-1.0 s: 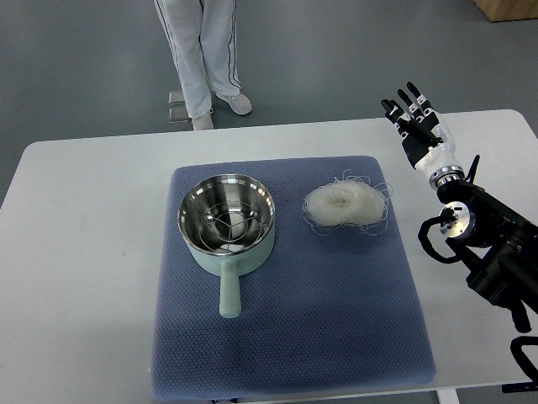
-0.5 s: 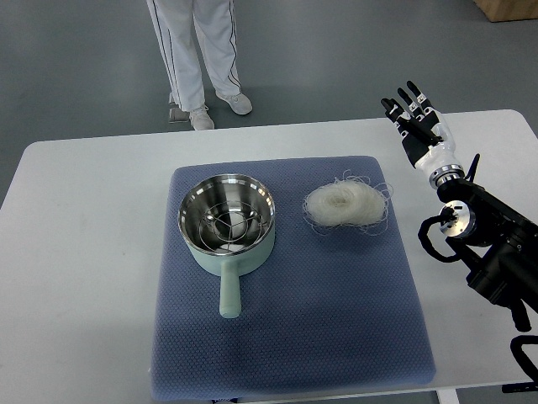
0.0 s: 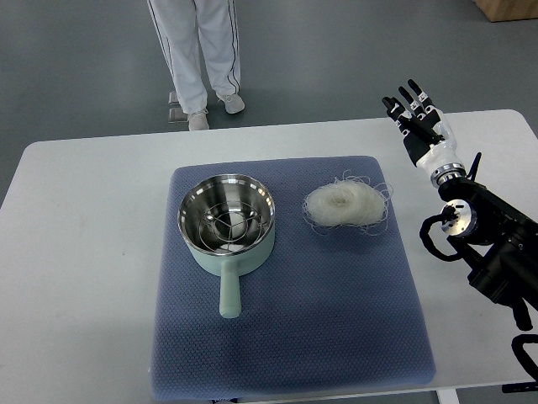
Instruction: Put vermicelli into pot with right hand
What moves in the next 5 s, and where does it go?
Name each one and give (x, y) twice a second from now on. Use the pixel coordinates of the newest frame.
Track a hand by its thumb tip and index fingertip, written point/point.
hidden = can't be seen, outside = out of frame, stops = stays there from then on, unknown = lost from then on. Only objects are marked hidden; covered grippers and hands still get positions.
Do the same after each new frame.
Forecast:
white vermicelli bundle: (346, 205) (346, 205) (346, 205) (346, 205) (346, 205) (346, 204) (346, 204) (341, 185) (299, 127) (224, 143) (215, 183)
right robot hand: (401, 120)/(411, 82) (408, 111)/(418, 69) (415, 102)/(425, 56) (377, 153)/(361, 95) (375, 207)/(329, 166) (372, 219)/(325, 184) (365, 221)/(327, 188) (352, 197)/(328, 166) (310, 141)/(288, 103) (239, 156)/(209, 116) (233, 193)/(197, 161)

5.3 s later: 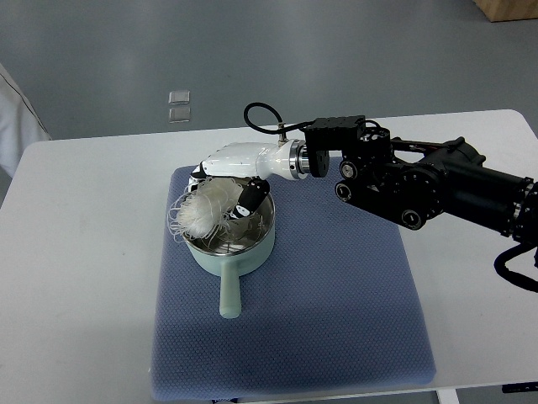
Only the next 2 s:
white vermicelli bundle: (209, 207) (216, 219) stops
right robot hand: (230, 215)/(190, 188) (245, 194)/(198, 170) (252, 89)/(241, 35) (316, 103)/(317, 62) (367, 114)/(377, 84)

